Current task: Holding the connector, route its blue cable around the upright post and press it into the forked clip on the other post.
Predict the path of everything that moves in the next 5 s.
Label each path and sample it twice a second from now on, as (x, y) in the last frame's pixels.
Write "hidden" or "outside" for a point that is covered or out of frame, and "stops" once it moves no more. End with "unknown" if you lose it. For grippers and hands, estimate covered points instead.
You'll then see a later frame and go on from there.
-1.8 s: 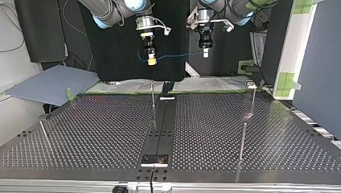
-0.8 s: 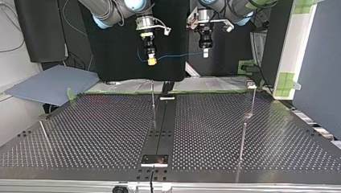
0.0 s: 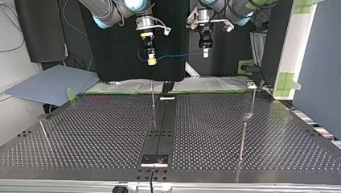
thin blue cable: (176, 56) (176, 56) (176, 56) (176, 56) (176, 56) (176, 54) (176, 54) (176, 55) (177, 59) (179, 63) (182, 70)
robot's left gripper: (205, 56) (205, 56) (205, 56) (205, 56) (205, 56) (203, 56) (203, 56) (203, 56) (208, 55) (211, 63) (214, 78)
robot's right gripper: (152, 61) (152, 61) (152, 61) (152, 61) (152, 61) (152, 58) (152, 58) (152, 58) (149, 63) (149, 67) (150, 75)

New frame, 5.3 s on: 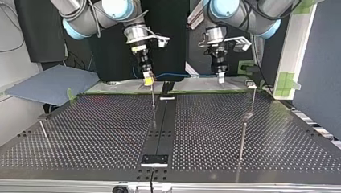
thin blue cable: (184, 75) (192, 83) (197, 94) (202, 104) (208, 112) (214, 119) (214, 122) (212, 124) (211, 128) (210, 125) (210, 120)
robot's left gripper: (221, 81) (235, 93) (247, 105) (265, 123) (283, 140) (278, 144) (269, 143) (264, 143) (259, 143) (251, 139) (250, 136)
robot's right gripper: (150, 81) (144, 90) (141, 99) (149, 107) (152, 113) (157, 115) (161, 117) (163, 121) (163, 121) (165, 114) (170, 103)

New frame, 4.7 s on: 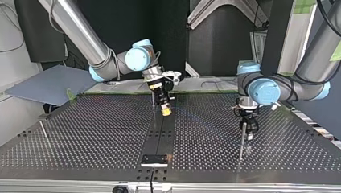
thin blue cable: (210, 123) (209, 118) (208, 114) (206, 111) (204, 108) (202, 106) (201, 104) (200, 103) (199, 104) (198, 105) (197, 106)
robot's right gripper: (167, 109) (171, 102) (174, 87) (168, 77) (162, 72) (154, 70) (148, 64) (146, 63) (144, 65) (140, 68) (136, 71)

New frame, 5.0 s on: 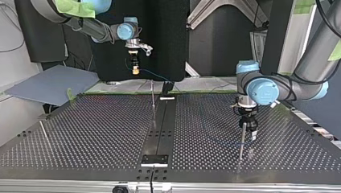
robot's left gripper: (249, 135) (248, 134) (247, 132) (245, 133) (238, 129) (241, 126) (241, 123) (239, 123) (238, 121) (238, 118) (238, 113)
robot's right gripper: (136, 71) (134, 67) (133, 56) stops

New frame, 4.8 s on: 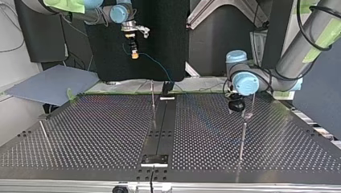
robot's left gripper: (237, 114) (239, 112) (233, 110) (228, 106) (227, 107) (222, 108) (217, 103) (215, 102) (212, 98) (210, 99) (214, 95)

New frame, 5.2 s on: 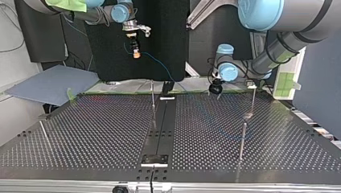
robot's left gripper: (214, 96) (217, 95) (220, 92) (225, 88) (225, 88) (225, 89) (223, 87) (222, 81) (219, 79) (214, 75) (211, 78)

